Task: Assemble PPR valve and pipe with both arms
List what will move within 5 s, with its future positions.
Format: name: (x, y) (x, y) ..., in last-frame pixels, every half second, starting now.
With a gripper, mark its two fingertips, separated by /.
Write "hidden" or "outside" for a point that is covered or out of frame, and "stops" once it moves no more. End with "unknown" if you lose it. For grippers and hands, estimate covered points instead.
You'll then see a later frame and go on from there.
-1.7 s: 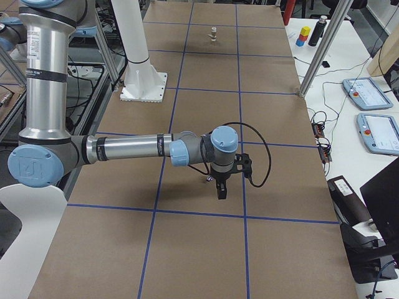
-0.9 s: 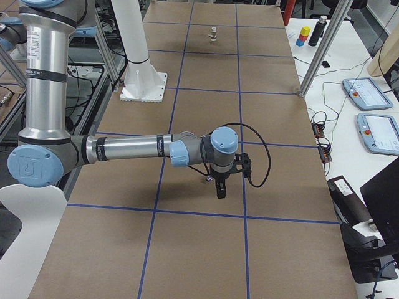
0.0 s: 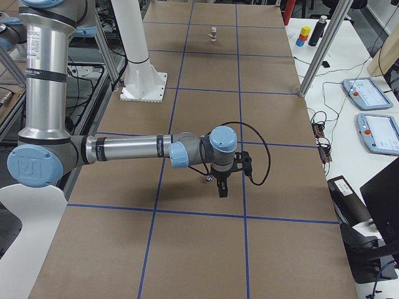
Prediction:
robot's left gripper: outside/(221, 3) (220, 10)/(219, 16) (215, 22)/(214, 28) (213, 27)/(212, 32) (213, 28)/(212, 34) (213, 29)/(212, 34) (213, 30)/(212, 34) (212, 30)/(211, 34) (212, 29)/(212, 33) (213, 30)/(212, 33) (216, 29)/(215, 31)

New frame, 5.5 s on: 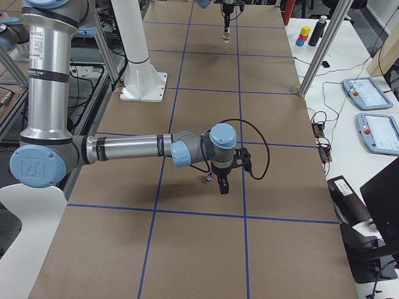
white and brass PPR valve: (226, 36) (224, 55) (222, 73) (220, 82) (219, 85) stops
robot's left gripper: (225, 31)/(225, 33) (222, 47)/(222, 50) (220, 68)/(221, 71) (218, 78)/(219, 81) (218, 79)/(219, 83) (217, 80)/(218, 83) (217, 80)/(218, 83) (217, 78)/(218, 84) (219, 69)/(220, 77) (219, 47)/(219, 53) (221, 30)/(221, 35)
robot's right gripper: (219, 172)/(223, 191) (219, 172)/(224, 191) (219, 172)/(223, 191) (218, 172)/(223, 191) (218, 172)/(223, 191) (218, 172)/(223, 191) (218, 172)/(223, 191) (218, 172)/(223, 191) (219, 170)/(222, 190) (216, 162)/(219, 180) (210, 162)/(213, 178)

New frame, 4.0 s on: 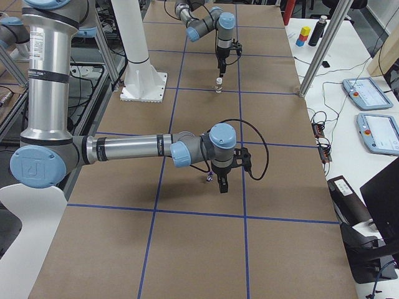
small metal pipe fitting: (209, 178) (209, 178) (209, 178) (209, 178) (209, 178) (210, 176) (215, 166) (220, 156) (225, 145) (229, 108) (230, 82)
robot's left gripper: (219, 70)/(220, 78) (219, 48)/(219, 54) (221, 30)/(221, 35) stops
robot's right gripper: (219, 171)/(222, 190) (216, 163)/(219, 181) (210, 162)/(213, 178) (209, 164)/(212, 179) (209, 165)/(212, 180) (209, 168)/(212, 180) (210, 171)/(212, 178) (213, 166)/(214, 171) (227, 139)/(228, 144) (236, 98)/(236, 102) (232, 73)/(232, 76)

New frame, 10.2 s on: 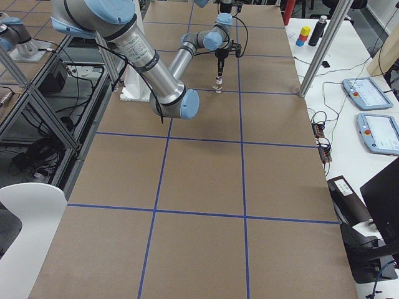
robot's left gripper: (223, 28)/(222, 34) (223, 28)/(222, 34) (223, 28)/(222, 34) (223, 28)/(222, 34) (223, 28)/(222, 34) (223, 28)/(222, 34) (223, 28)/(222, 34) (223, 26)/(222, 32) (225, 12)/(222, 18) outside/(218, 6) (221, 0)/(218, 5)
robot's right gripper: (220, 73)/(220, 76) (219, 74)/(219, 76) (219, 74)/(219, 77) (218, 74)/(218, 77) (218, 74)/(218, 78) (218, 71)/(218, 79) (219, 70)/(218, 80) (225, 83)/(225, 94) (234, 109)/(236, 123) (231, 141)/(234, 157) (231, 156)/(235, 174)

